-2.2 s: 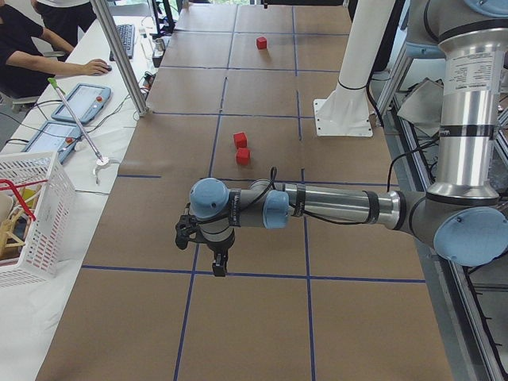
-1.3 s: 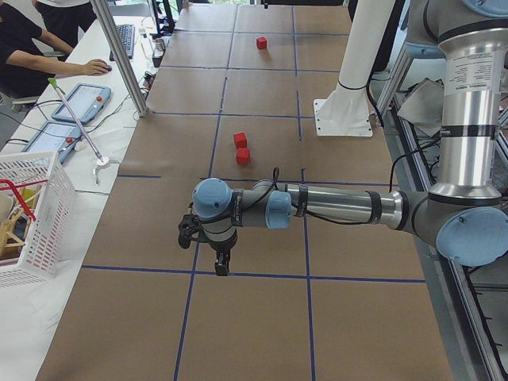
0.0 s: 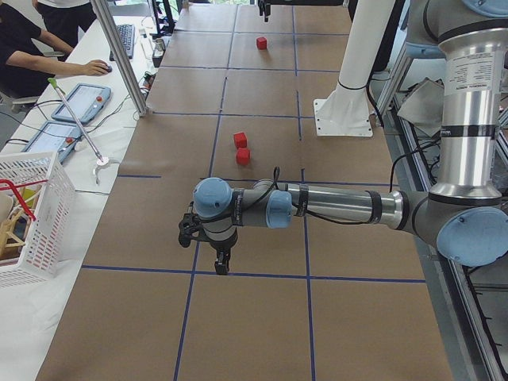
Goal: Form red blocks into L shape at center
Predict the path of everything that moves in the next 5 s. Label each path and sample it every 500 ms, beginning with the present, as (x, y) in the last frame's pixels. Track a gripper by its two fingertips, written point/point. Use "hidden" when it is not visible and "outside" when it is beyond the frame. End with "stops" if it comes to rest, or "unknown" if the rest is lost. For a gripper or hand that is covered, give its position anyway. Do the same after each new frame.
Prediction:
red cube: (261, 43) (261, 43) (261, 43) (261, 43) (261, 44) (260, 44) (260, 53) (265, 80) (268, 99) (269, 107) (269, 110)
robot's left gripper: (226, 269)/(230, 241) (226, 269)/(230, 240) (226, 269)/(230, 241) (226, 269)/(230, 241) (226, 269)/(230, 240) (226, 268)/(230, 240) (228, 263)/(231, 234) (225, 258)/(229, 230) (224, 255)/(229, 227) stops
robot's right gripper: (263, 19)/(259, 13) (262, 31)/(256, 25) (261, 39)/(256, 32) (263, 42)/(256, 35) (262, 43)/(258, 38) (260, 44)/(257, 40) (261, 64)/(258, 60) (268, 88)/(266, 84) (269, 108)/(269, 102) (268, 114)/(268, 108) (269, 116)/(269, 110)

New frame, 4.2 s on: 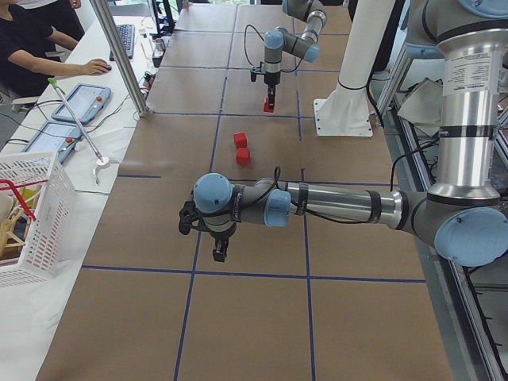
robot's left gripper: (223, 254)/(229, 227) (222, 253)/(228, 226) (222, 253)/(228, 226) (222, 253)/(228, 226) (222, 253)/(228, 226) (222, 253)/(228, 225) (223, 229)/(228, 203) (226, 177)/(226, 156) (246, 142)/(240, 126) (247, 140)/(239, 127) (244, 143)/(237, 131)
robot's right gripper: (269, 111)/(269, 105) (268, 115)/(269, 109) (269, 116)/(269, 110) (269, 116)/(269, 110) (269, 117)/(269, 108) (268, 117)/(269, 106) (265, 105)/(266, 95) (252, 77)/(254, 69) (244, 57)/(245, 50) (246, 52)/(246, 44) (247, 51)/(246, 44)

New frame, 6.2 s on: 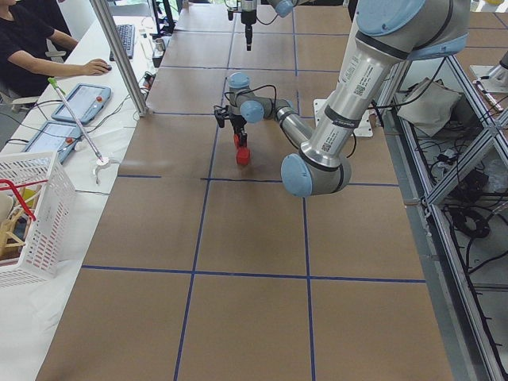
red cube: (240, 141) (240, 130) (240, 119) (244, 113) (249, 110) (253, 109) (255, 111) (258, 111) stops
robot's left gripper: (241, 146)/(237, 137) (240, 141)/(237, 133) (239, 124)/(238, 116) (240, 113)/(240, 106) (249, 111)/(249, 105) (252, 113)/(252, 106) (253, 114)/(253, 107) (255, 113)/(255, 107) (259, 115)/(259, 108) (262, 116)/(262, 107) (261, 109)/(261, 97)

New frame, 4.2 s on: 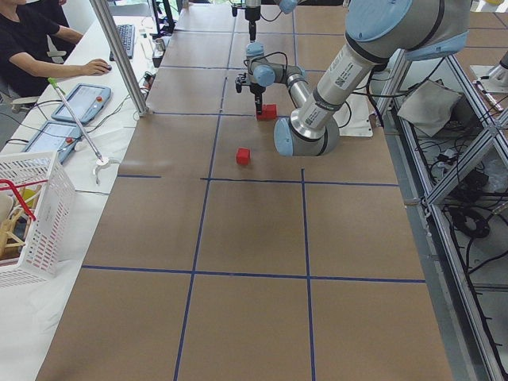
red cube: (243, 156) (243, 156) (243, 156) (243, 156) (243, 156) (243, 156) (243, 156) (243, 156) (243, 152) (244, 148) (249, 131)
robot's left gripper: (260, 115)/(260, 109) (262, 116)/(262, 105) (257, 106)/(257, 94) (243, 123)/(246, 109) (237, 147)/(242, 133) (238, 156)/(243, 143) (241, 160)/(246, 147) (241, 163)/(246, 149) (242, 163)/(245, 153) (243, 153)/(245, 145) (251, 132)/(246, 124)

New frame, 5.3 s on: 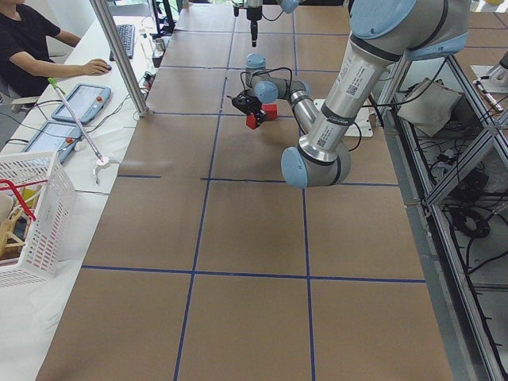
red cube: (253, 121) (262, 118) (265, 117) (266, 116) (265, 117) stops
robot's left gripper: (260, 126)/(251, 122) (268, 124)/(258, 123) (271, 119)/(261, 118) (271, 119)/(261, 119) (270, 120)/(260, 119) (269, 121)/(259, 120) (269, 121)/(258, 120) (268, 121)/(258, 121) (270, 121)/(256, 119) (271, 116)/(254, 114) (270, 106)/(253, 103)

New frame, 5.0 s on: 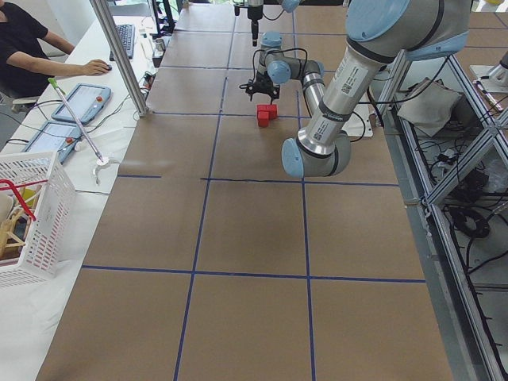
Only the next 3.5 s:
robot's left gripper: (270, 106)/(253, 103) (269, 111)/(252, 104) (259, 138)/(248, 125) (243, 177)/(240, 158) (236, 231)/(239, 206) (243, 266)/(247, 237) (244, 268)/(248, 239) (241, 263)/(246, 234)
robot's right gripper: (253, 46)/(252, 39) (251, 38)/(251, 30) (250, 20)/(248, 12) (255, 5)/outside (259, 1)/outside outside outside (266, 0)/outside

